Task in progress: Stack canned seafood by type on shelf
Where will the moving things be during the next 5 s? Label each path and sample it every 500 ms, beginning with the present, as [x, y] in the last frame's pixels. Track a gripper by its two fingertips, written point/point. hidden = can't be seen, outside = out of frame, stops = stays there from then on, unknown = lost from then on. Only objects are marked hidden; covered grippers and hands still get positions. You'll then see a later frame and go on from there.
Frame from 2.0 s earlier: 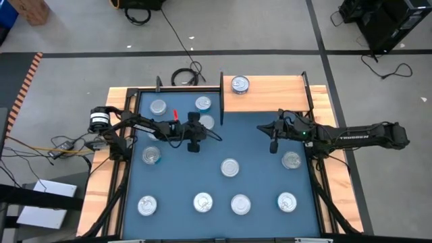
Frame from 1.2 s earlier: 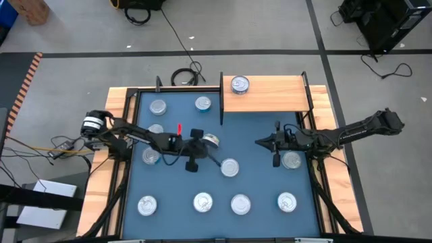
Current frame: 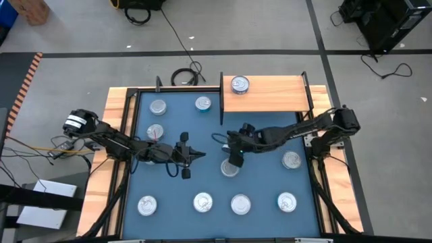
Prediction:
gold-labeled seafood can: [230, 146] [231, 145] [242, 124] hidden hidden hidden hidden [285, 86] [284, 85] [284, 85] hidden
robot's right gripper: [229, 150]/[234, 139] [231, 148]/[233, 142] [236, 137]/[238, 132] [277, 83]/[283, 82] [291, 72]/[297, 73] [289, 81]/[294, 83] [287, 81]/[293, 84] [289, 79]/[297, 83] [286, 85]/[287, 85] [273, 80]/[274, 80] [281, 83]/[281, 83]

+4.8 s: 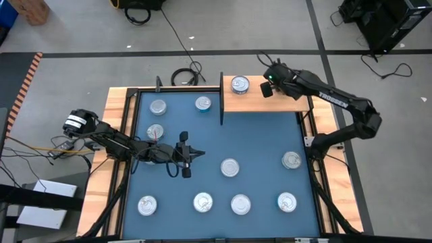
robot's right gripper: [280, 82]/[280, 82] [282, 84]/[282, 84] [287, 84]/[287, 84] [281, 77]/[281, 77] [244, 86]/[244, 86] [238, 86]/[238, 86] [246, 80]/[247, 79] [235, 96]/[235, 96] [236, 93]/[236, 93] [243, 92]/[243, 92] [241, 93]/[241, 93]

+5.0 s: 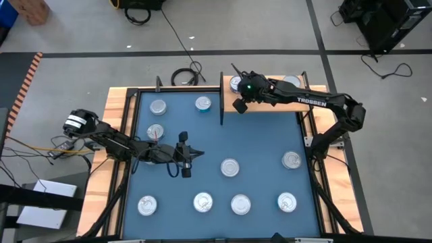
robot's right gripper: [241, 93]/[241, 93] [243, 92]/[244, 92] [241, 90]/[242, 90] [240, 91]/[240, 91] [240, 89]/[240, 89] [239, 93]/[239, 93] [239, 91]/[239, 91] [239, 90]/[239, 90] [231, 98]/[231, 98] [237, 109]/[237, 109] [244, 135]/[245, 134]

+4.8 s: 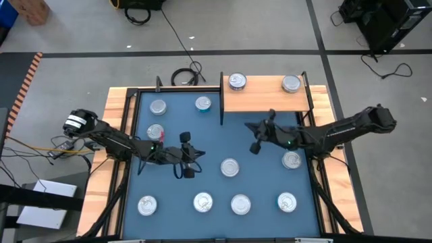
teal seafood can: [152, 156] [152, 156] [152, 156] [152, 156] [153, 154] [156, 152] [159, 152] [161, 151] [161, 151] [164, 152] [175, 158]
robot's left gripper: [205, 153]/[205, 153] [191, 159]/[191, 159] [164, 166]/[165, 168] [158, 158]/[160, 163] [158, 155]/[161, 159] [162, 158]/[162, 158] [169, 161]/[169, 161] [168, 157]/[169, 161] [165, 154]/[167, 159] [167, 157]/[167, 157] [180, 165]/[180, 165]
robot's right gripper: [245, 124]/[245, 124] [242, 146]/[242, 145] [244, 157]/[244, 155] stops

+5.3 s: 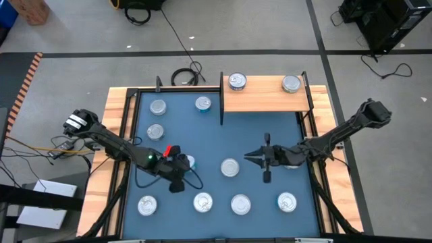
teal seafood can: [186, 163] [193, 167] [196, 168] [197, 169] [198, 170] [201, 170] [204, 169] [213, 157] [237, 124] [254, 92] [256, 85]
robot's left gripper: [189, 170]/[189, 170] [193, 171]/[193, 171] [196, 172]/[196, 173] [197, 173]/[197, 173] [200, 173]/[200, 173] [201, 171]/[201, 175] [201, 167]/[201, 175] [204, 156]/[204, 163] [207, 140]/[207, 147] stops
robot's right gripper: [244, 157]/[244, 154] [223, 171]/[224, 163] [208, 179]/[207, 167] [201, 175]/[199, 164] [201, 173]/[199, 167] [202, 173]/[201, 168] [206, 171]/[204, 166] [216, 160]/[214, 155] [241, 126]/[242, 120] [256, 95]/[257, 88] [259, 88]/[260, 82]

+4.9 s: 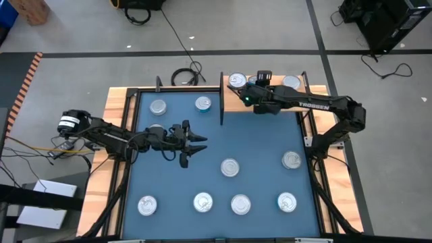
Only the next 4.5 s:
robot's left gripper: [207, 140]/[207, 146] [207, 140]/[207, 146] [207, 140]/[207, 146] [207, 140]/[207, 146] [207, 140]/[207, 146] [207, 140]/[207, 146] [207, 140]/[207, 147] [207, 143]/[207, 145] [207, 145]/[207, 145] [204, 159]/[204, 159]
robot's right gripper: [259, 88]/[259, 82] [262, 86]/[264, 80] [262, 90]/[263, 82] [261, 93]/[263, 83] [265, 95]/[266, 88] [264, 96]/[265, 95] [251, 111]/[251, 110] [247, 131]/[247, 131] [243, 144]/[243, 142] [242, 148]/[242, 148]

